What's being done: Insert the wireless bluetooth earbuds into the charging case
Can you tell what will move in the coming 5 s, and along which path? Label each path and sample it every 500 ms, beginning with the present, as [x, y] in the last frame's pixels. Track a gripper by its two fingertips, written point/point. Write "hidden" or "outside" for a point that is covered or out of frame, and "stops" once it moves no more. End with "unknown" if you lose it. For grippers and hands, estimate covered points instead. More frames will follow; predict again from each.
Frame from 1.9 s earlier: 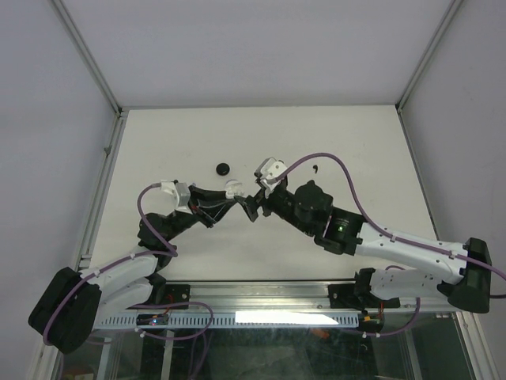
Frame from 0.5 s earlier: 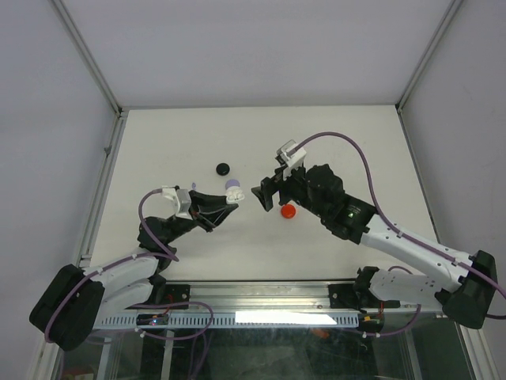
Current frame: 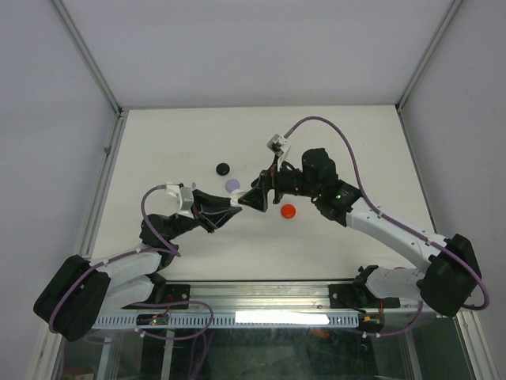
white charging case: [238, 197] [240, 194] [245, 199] [259, 206] [271, 213] [274, 214] [268, 212] [270, 212] [275, 212] stops
robot's left gripper: [239, 201]/[241, 206] [241, 198]/[243, 203] [244, 197]/[246, 201] [256, 202]/[258, 204] [271, 221]/[274, 220] [272, 215]/[282, 214] [254, 210]/[269, 210] [264, 213]/[276, 214] [257, 201]/[272, 202] [220, 160]/[237, 159] [216, 165]/[232, 167]
robot's right gripper: [239, 200]/[250, 185] [236, 204]/[241, 189] [239, 204]/[246, 188] [264, 189]/[282, 178] [275, 192]/[297, 183] [277, 195]/[299, 185] [277, 195]/[299, 185] [277, 195]/[299, 186] stops

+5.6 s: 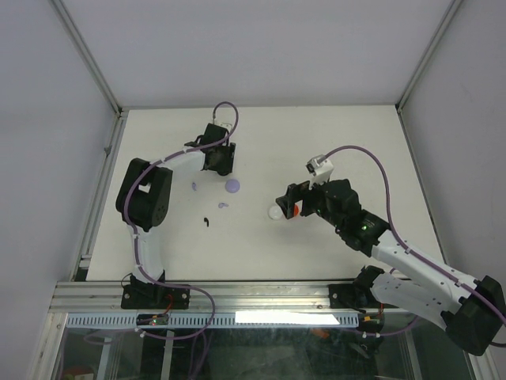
black charging case: hidden [234, 169] [249, 172] [260, 172] [263, 171] [263, 171] [270, 169] [270, 173] [266, 183] [260, 197] [259, 198]
robot's left gripper: [219, 168]/[231, 170] [226, 170]/[238, 168] [245, 173]/[252, 167] [259, 175]/[263, 167] [262, 174]/[265, 166] [262, 175]/[266, 167] [258, 175]/[265, 166] [239, 170]/[252, 176] [252, 190]/[256, 202] [256, 200]/[257, 208] [258, 201]/[258, 209]
robot's right gripper: [277, 199]/[300, 189] [270, 195]/[293, 187] [253, 194]/[272, 181] [255, 184]/[271, 176] [259, 177]/[271, 172] [261, 174]/[270, 170] [266, 174]/[271, 172] [273, 172]/[277, 168] [267, 191]/[269, 186] [262, 202]/[263, 197] [259, 204]/[260, 199]

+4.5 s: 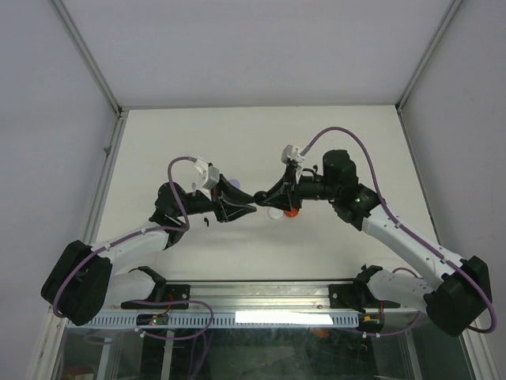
black charging case: [260, 197] [259, 198] [257, 199] [257, 200] [257, 201] [256, 200] [255, 197] [254, 196] [255, 201] [255, 205] [246, 195]
robot's right gripper: [262, 202]/[263, 197] [259, 204]/[260, 199] [258, 204]/[259, 198] [259, 204]/[260, 195] [259, 205]/[260, 198] [258, 204]/[259, 200] [256, 200]/[256, 195] [256, 199]/[256, 193] [257, 200]/[257, 194] [258, 198]/[260, 190] [261, 188]/[267, 179]

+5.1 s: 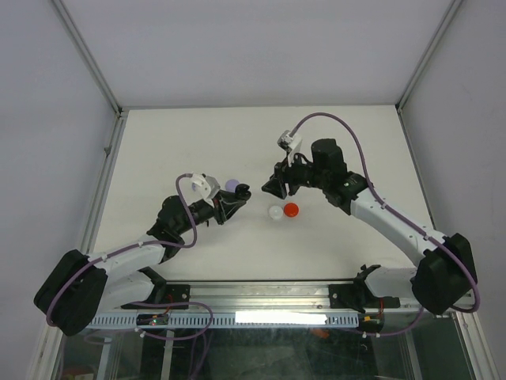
red charging case: [292, 210] [292, 210] [292, 210] [292, 210] [292, 210] [292, 210] [292, 210] [289, 212] [284, 216] stops
black earbud: hidden hidden [315, 169] [315, 169] [308, 183] [300, 198] [298, 200] hidden hidden [302, 198] [302, 198]
robot's right gripper: [262, 188]/[269, 179] [284, 174]/[297, 169] [315, 161]/[326, 160] [313, 167]/[320, 166] [307, 171]/[310, 170] [296, 200]/[302, 198] [303, 200]/[311, 198] [298, 200]/[306, 198] [290, 208]/[299, 205] [296, 197]/[303, 195] [300, 195]/[306, 192]

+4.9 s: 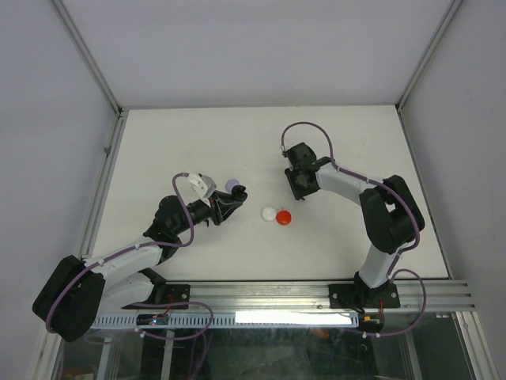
black earbud: [302, 198] [301, 200] [299, 198] [296, 195] [283, 187] [266, 180] [253, 183] [251, 184] hidden hidden hidden
robot's left gripper: [238, 197]/[242, 201] [239, 198]/[242, 202] [240, 199]/[243, 203] [240, 199]/[243, 203] [242, 195]/[245, 199] [245, 193]/[247, 197] stops
robot's right gripper: [298, 195]/[304, 193] [297, 197]/[303, 195] [298, 198]/[302, 196] [298, 197]/[300, 196] [281, 176]/[283, 175] [265, 168]/[267, 167] [250, 177]/[252, 175] [247, 180]/[249, 178] [247, 181]/[248, 179] stops

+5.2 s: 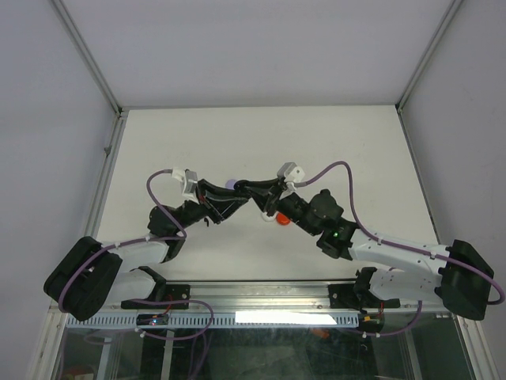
black charging case: [242, 188] [243, 191] [245, 195] [246, 197] [247, 199] [248, 200] [248, 200] [248, 200] [248, 200] [250, 200] [255, 197]
robot's left gripper: [245, 193]/[247, 197] [246, 195]/[247, 200] [247, 199]/[248, 204] [247, 201]/[249, 207] [249, 204]/[250, 210] [250, 202]/[251, 208] [250, 204]/[251, 210] [250, 203]/[251, 209] [251, 202]/[252, 208] [247, 199]/[249, 210] [233, 192]/[240, 198]
robot's right gripper: [245, 187]/[248, 183] [245, 195]/[252, 186] [253, 194]/[263, 183] [256, 201]/[265, 187] [259, 208]/[261, 193] [252, 212]/[252, 200] [252, 212]/[252, 202] [251, 209]/[251, 201] [251, 206]/[251, 201] [253, 208]/[253, 202] [261, 201]/[263, 196]

